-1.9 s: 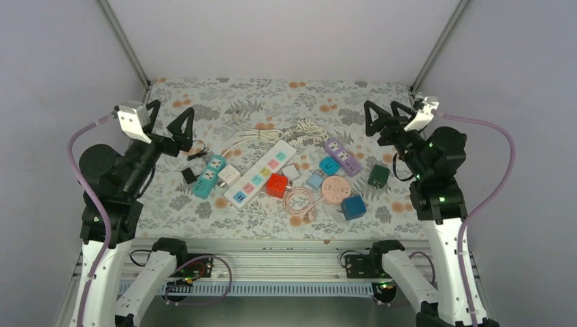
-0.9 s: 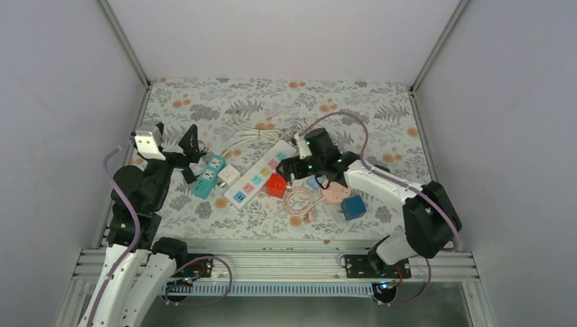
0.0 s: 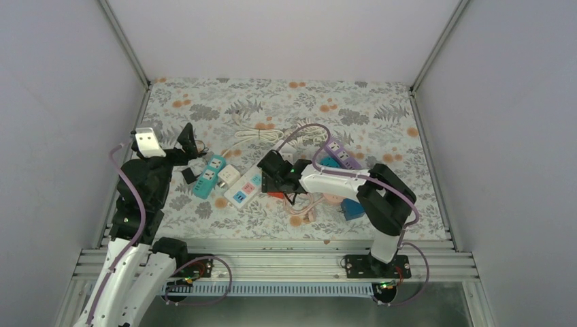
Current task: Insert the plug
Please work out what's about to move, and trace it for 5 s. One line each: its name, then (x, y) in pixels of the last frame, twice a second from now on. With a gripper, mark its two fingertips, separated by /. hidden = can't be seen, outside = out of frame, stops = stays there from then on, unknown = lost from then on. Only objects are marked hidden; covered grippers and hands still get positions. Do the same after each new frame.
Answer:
red cube socket adapter: (277, 185) (276, 181) (268, 151) (269, 131) (267, 125) (273, 130) (279, 132) (282, 134) (287, 127) (299, 123) (292, 132)
robot's left gripper: (157, 127)/(190, 124) (186, 126)/(215, 132) (226, 133)/(246, 144) (255, 127)/(281, 143) (263, 122)/(281, 130) (266, 123)/(284, 135) (275, 124)/(286, 142) (282, 128)/(291, 147) (274, 118)/(293, 143) (227, 115)/(256, 121) (189, 100)/(218, 100)
robot's right gripper: (266, 183)/(289, 183) (268, 175)/(286, 177) (277, 134)/(289, 142) (272, 120)/(278, 133) (272, 115)/(276, 130) (277, 114)/(291, 127) (281, 134)/(303, 125) (276, 140)/(297, 133) (280, 133)/(294, 129) (292, 125)/(305, 119) (288, 137)/(297, 128)

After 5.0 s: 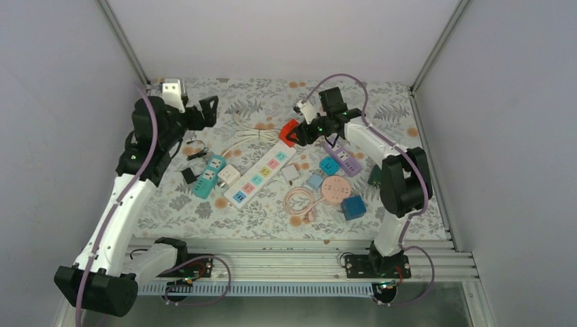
red cube socket adapter: (291, 133) (288, 141) (284, 145) (283, 147) (282, 148) (282, 149) (281, 150) (280, 151) (278, 149) (280, 146) (282, 144)
robot's left gripper: (188, 98)/(217, 98) (184, 99)/(214, 102) (183, 97)/(214, 100) (182, 97)/(213, 101) (181, 98)/(212, 101) (178, 98)/(210, 101) stops
robot's right gripper: (288, 137)/(297, 129) (283, 146)/(292, 138) (280, 150)/(289, 142) (280, 152)/(288, 143) (280, 152)/(288, 144) (277, 153)/(287, 144) (276, 155)/(287, 146) (277, 157)/(287, 148) (275, 155)/(285, 145) (277, 150)/(288, 141) (279, 139)/(298, 130)

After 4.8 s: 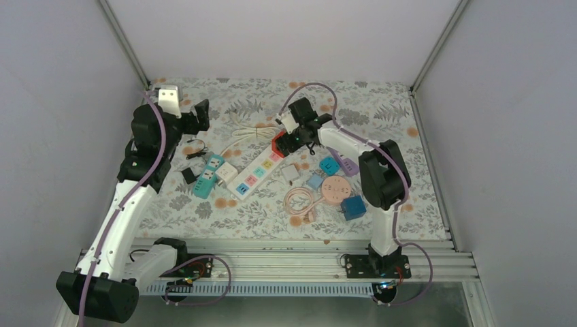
small white plug adapter: (290, 173) (290, 173) hidden hidden hidden (261, 161) (266, 155) (265, 152) (265, 149) (263, 146) hidden
robot's left gripper: (174, 99)/(207, 101) (176, 99)/(208, 101) (179, 101)/(210, 104) (180, 101)/(211, 105) (205, 102)/(229, 110) (248, 128)/(254, 149) (263, 139)/(263, 154) (263, 144)/(263, 154) (264, 144)/(264, 154) (261, 139)/(266, 147) (257, 143)/(268, 150)
robot's right gripper: (278, 147)/(296, 136) (287, 150)/(306, 145) (284, 176)/(300, 170) (284, 178)/(296, 173) (264, 164)/(271, 156) (267, 167)/(265, 157) (269, 167)/(266, 157) (266, 165)/(264, 156) (268, 161)/(267, 153) (271, 156)/(275, 141) (303, 137)/(325, 134)

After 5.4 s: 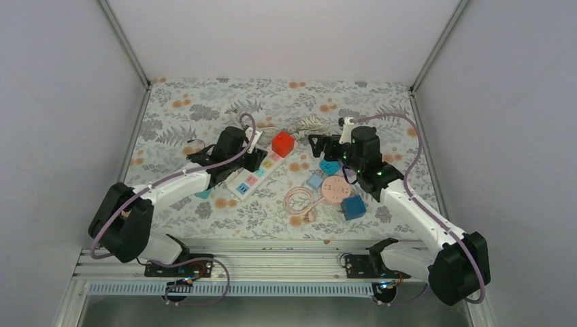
robot's left gripper: (254, 146)/(266, 153) (255, 149)/(267, 156) (257, 148)/(268, 155) (259, 149)/(270, 156) (258, 148)/(270, 156) (260, 149)/(271, 156) (260, 151)/(271, 158) (262, 151)/(274, 159) (264, 151)/(275, 157) (260, 152)/(276, 161) (252, 135)/(277, 146)
robot's right gripper: (310, 136)/(333, 137) (311, 135)/(335, 137) (311, 136)/(334, 138) (311, 137)/(334, 139) (311, 138)/(334, 140) (311, 139)/(334, 141) (311, 140)/(334, 142) (310, 140)/(333, 142) (309, 148)/(330, 151) (312, 158)/(331, 161) (316, 163)/(336, 169)

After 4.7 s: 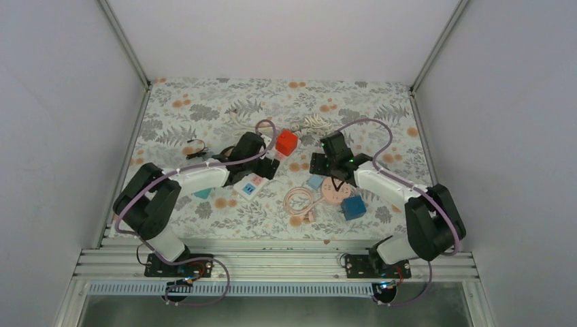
bright blue plug adapter: hidden hidden hidden hidden hidden (280, 136) (264, 138) (253, 141) (250, 141) (249, 141) (255, 148)
robot's left gripper: (257, 152)/(279, 164) (247, 127)/(273, 138) (243, 132)/(270, 143) (242, 133)/(269, 143) (231, 129)/(258, 133) (235, 116)/(258, 121) (245, 128)/(263, 132) (250, 138)/(261, 140) (252, 141)/(255, 141) (251, 141)/(254, 142) (257, 151)/(260, 152)
robot's right gripper: (311, 163)/(330, 166) (317, 161)/(340, 170) (316, 160)/(339, 172) (319, 158)/(335, 165) (309, 133)/(327, 137) (269, 142)/(283, 129) (255, 148)/(264, 127) (243, 149)/(250, 127) (240, 150)/(247, 128) (251, 151)/(264, 119) (292, 123)/(319, 113)

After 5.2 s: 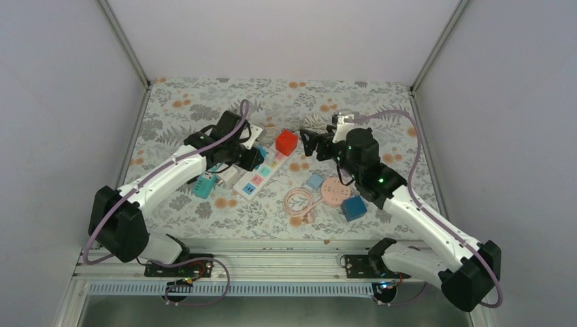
bright blue plug adapter: (259, 154) hidden hidden hidden hidden hidden hidden hidden hidden (254, 174) (254, 174)
robot's left gripper: (259, 159)/(262, 161) (259, 169)/(262, 171) (255, 172)/(258, 175) (255, 173)/(258, 176) (254, 173)/(257, 175) (254, 174)/(257, 176) (255, 175)/(258, 177) (254, 176)/(257, 178) (254, 176)/(257, 178) (244, 171)/(260, 180) (238, 132)/(265, 143)
robot's right gripper: (301, 131)/(328, 127) (309, 143)/(332, 145) (299, 152)/(321, 153) (304, 146)/(327, 148) (306, 145)/(330, 147) (307, 145)/(331, 148) (307, 145)/(331, 148) (308, 145)/(331, 148) (308, 145)/(331, 148) (314, 146)/(338, 151) (321, 148)/(346, 154)

